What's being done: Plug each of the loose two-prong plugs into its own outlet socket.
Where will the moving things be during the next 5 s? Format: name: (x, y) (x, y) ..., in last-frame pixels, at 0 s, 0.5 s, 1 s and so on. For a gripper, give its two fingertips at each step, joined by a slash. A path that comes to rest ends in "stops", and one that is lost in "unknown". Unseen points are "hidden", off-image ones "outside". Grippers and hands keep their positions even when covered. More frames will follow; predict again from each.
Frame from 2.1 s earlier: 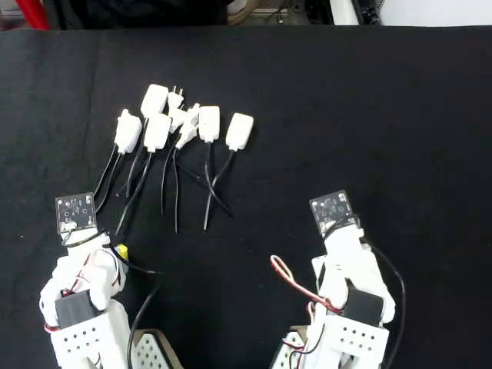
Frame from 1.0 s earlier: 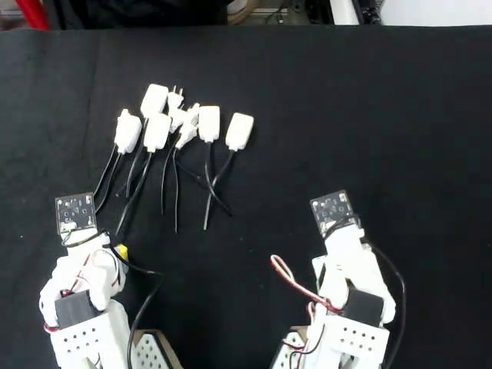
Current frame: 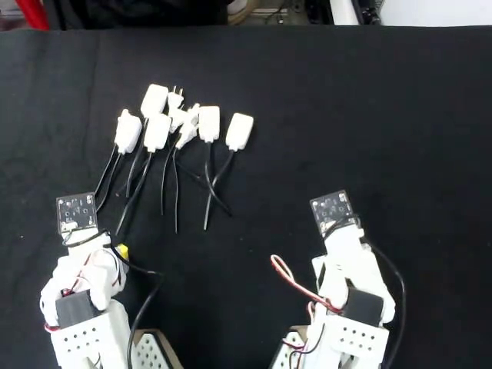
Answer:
white outlet socket with black cord: (128, 134) (128, 134) (128, 134) (128, 134) (128, 134) (128, 134) (128, 134) (128, 134) (136, 135) (134, 133) (171, 174)
left gripper: (123, 246)/(115, 248) (119, 243)/(111, 245) (107, 227)/(95, 230) (111, 202)/(85, 206) (124, 179)/(98, 181) (136, 156)/(110, 155) (144, 141)/(117, 138) (143, 137)/(118, 134) (148, 137)/(126, 133) (145, 130)/(124, 128) (184, 176)/(163, 169)

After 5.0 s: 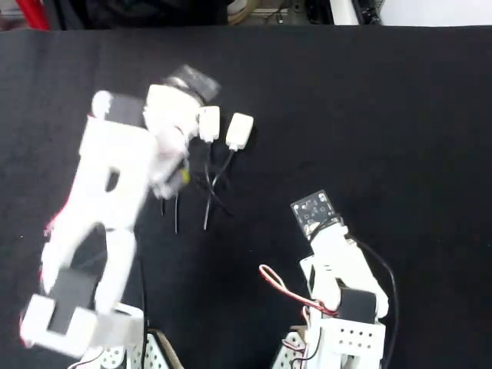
white outlet socket with black cord: (171, 174) hidden hidden hidden hidden (191, 262) hidden hidden hidden hidden (181, 249)
left gripper: (184, 176)/(163, 169) (196, 271)/(183, 254) (203, 281)/(188, 262) (199, 281)/(185, 261) (193, 279)/(180, 259) (187, 276)/(175, 256) (186, 271)/(174, 251) (188, 267)/(175, 247) (189, 262)/(176, 242) (157, 242)/(142, 231) (125, 221)/(108, 220)
right gripper: (314, 256)/(321, 252) (314, 256)/(321, 252) (314, 256)/(321, 252) (314, 256)/(321, 252) (314, 256)/(321, 252) (314, 256)/(321, 252) (314, 256)/(321, 252) (314, 256)/(321, 252) (314, 256)/(321, 252) (307, 241)/(315, 237) (300, 225)/(308, 221)

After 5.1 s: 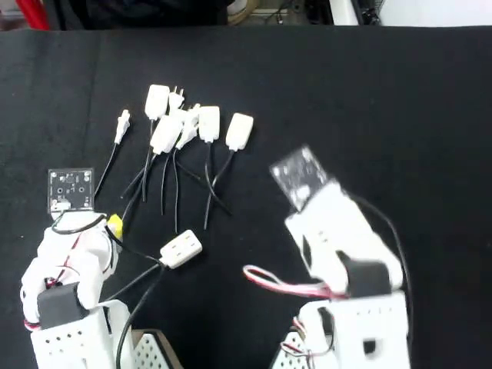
left gripper: (116, 216)/(98, 218) (119, 229)/(110, 231) stops
right gripper: (298, 221)/(307, 217) (240, 160)/(250, 156) (204, 144)/(217, 142) (184, 136)/(201, 137) (175, 137)/(192, 137) (175, 135)/(190, 136) (175, 135)/(191, 136) (178, 135)/(195, 136) (179, 135)/(198, 137) (178, 136)/(195, 138) (175, 135)/(193, 136)

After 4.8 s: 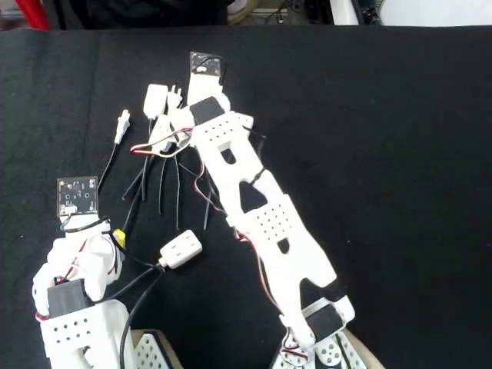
white two-prong plug with black cord: (182, 136) (182, 136) (181, 138) (204, 138) hidden hidden (296, 217) (298, 227) stops
right gripper: (178, 136)/(195, 138) (172, 133)/(191, 135) (176, 139)/(188, 139) (198, 140)/(209, 140) (218, 128)/(229, 125) (256, 159)/(264, 152) (305, 221)/(307, 212) (310, 232)/(312, 222) (315, 238)/(317, 225) (316, 239)/(322, 224) (317, 239)/(330, 226)

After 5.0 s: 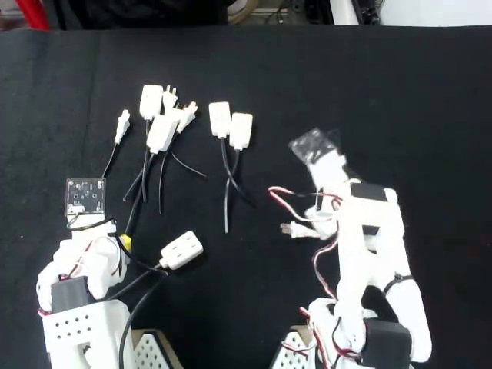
white two-prong plug with black cord: (298, 231) (298, 231) (298, 232) (296, 230) (285, 220) (288, 221) (288, 221) (287, 220) (287, 220) (288, 226) (289, 231)
right gripper: (317, 239)/(330, 226) (315, 236)/(331, 230) (313, 233)/(332, 233) (310, 230)/(327, 235) (305, 218)/(319, 227) (305, 210)/(319, 227) (303, 213)/(316, 226) (300, 211)/(314, 226) (299, 210)/(309, 222) (295, 212)/(305, 220) (291, 216)/(302, 221)

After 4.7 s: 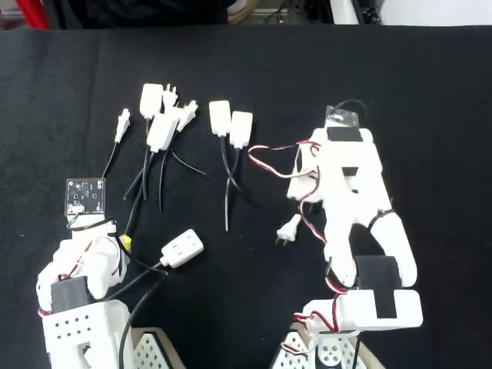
white two-prong plug with black cord: (288, 229) (290, 231) (288, 231) (283, 225) (280, 222) (285, 231) (285, 236) (286, 232) (281, 222) (255, 189) (229, 157)
left gripper: (126, 236)/(118, 237) (126, 236)/(118, 237) (126, 236)/(118, 237) (126, 237)/(118, 237) (126, 237)/(118, 238) (128, 238)/(119, 239) (128, 238)/(119, 239) (128, 238)/(119, 239) (134, 236)/(124, 236) (164, 222)/(146, 220) (194, 209)/(168, 204)
right gripper: (293, 213)/(304, 219) (290, 217)/(301, 222) (286, 218)/(298, 222) (280, 215)/(292, 217) (276, 213)/(288, 214) (279, 219)/(291, 217) (279, 223)/(291, 221) (280, 219)/(291, 217) (275, 210)/(286, 209) (251, 185)/(262, 186) (228, 159)/(238, 164)

